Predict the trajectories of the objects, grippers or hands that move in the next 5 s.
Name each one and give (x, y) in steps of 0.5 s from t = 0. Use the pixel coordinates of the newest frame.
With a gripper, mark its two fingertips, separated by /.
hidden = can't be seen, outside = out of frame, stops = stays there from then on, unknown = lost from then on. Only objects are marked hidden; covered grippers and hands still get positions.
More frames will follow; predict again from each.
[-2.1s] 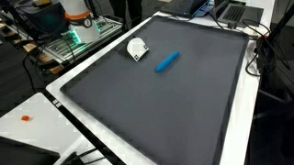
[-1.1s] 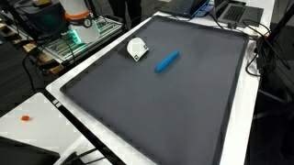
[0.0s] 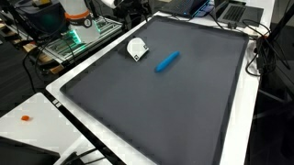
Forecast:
white dough cutter: (137, 49) (137, 49) (137, 49) (137, 49) (138, 49) (138, 49) (139, 49) (141, 47) (150, 38) (159, 29) (168, 29)
gripper: (128, 23)/(145, 21) (129, 30)/(146, 29) (129, 35)/(145, 33) (131, 43)/(147, 42) (131, 44)/(147, 44) (134, 45)/(144, 46) (141, 46)/(142, 46) (143, 45)/(144, 45) (146, 34)/(146, 34) (155, 25)/(156, 25) (165, 28)/(165, 27)

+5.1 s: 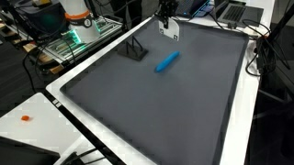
white dough cutter: (169, 29) (175, 34) (179, 40) (181, 44) (182, 47) (181, 49) (179, 49) (176, 48) (176, 46) (176, 43) (175, 43)
gripper: (166, 28)/(166, 28) (171, 34)/(172, 33) (176, 39)/(176, 39) (177, 43)/(178, 43) (179, 47)/(179, 47) (179, 49)/(179, 48) (178, 49)/(178, 49) (173, 47)/(173, 47) (171, 43)/(171, 42) (173, 40)/(173, 40) (171, 43)/(172, 42)

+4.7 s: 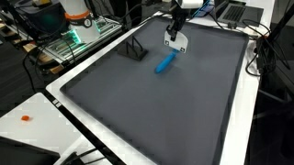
white dough cutter: (176, 41) (175, 44) (174, 47) (173, 49) (171, 49) (170, 49) (169, 48) (170, 47) (171, 45) (171, 47) (170, 50)
gripper: (173, 41)/(173, 40) (170, 44)/(170, 44) (170, 47)/(171, 47) (170, 49)/(170, 48) (169, 50)/(169, 50) (168, 50)/(168, 49) (166, 47)/(166, 46) (168, 43)/(168, 43) (168, 43)/(169, 43) (166, 47)/(167, 46) (166, 50)/(166, 50)

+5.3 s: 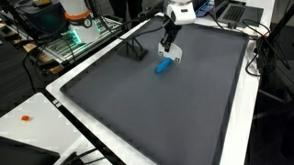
white dough cutter: (170, 52) (170, 54) (169, 54) (168, 52) (166, 50) (169, 48) (171, 50) (170, 54) (168, 57) (167, 58) (166, 59)
gripper: (167, 51)/(167, 51) (166, 53)/(167, 53) (166, 54)/(167, 53) (164, 52)/(165, 51) (163, 48)/(163, 48) (167, 47)/(167, 46) (167, 49)/(168, 48) (166, 53)/(166, 52) (164, 56)/(164, 56) (163, 57)/(163, 57) (162, 58)/(163, 58)

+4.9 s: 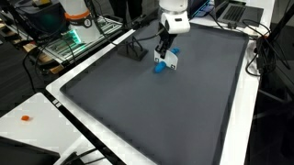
white dough cutter: (166, 59) (166, 59) (163, 56) (163, 52) (167, 43) (163, 38) (154, 38) (146, 41) (141, 44) (140, 46) (141, 47)
gripper: (162, 58)/(163, 58) (162, 57)/(163, 57) (160, 55)/(160, 54) (159, 51)/(160, 50) (164, 41)/(164, 41) (162, 34)/(163, 34) (154, 33)/(155, 33) (147, 38)/(147, 38) (143, 42)/(144, 42) (142, 43)/(143, 43) (143, 44)/(144, 44)

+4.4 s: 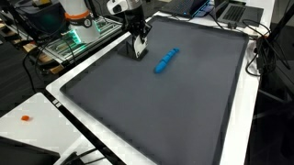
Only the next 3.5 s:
gripper: (142, 43)/(143, 43) (143, 44)/(143, 44) (143, 46)/(144, 46) (139, 45)/(145, 46) (133, 35)/(148, 35) (131, 30)/(150, 27) (138, 26)/(156, 20) (149, 20)/(161, 12)

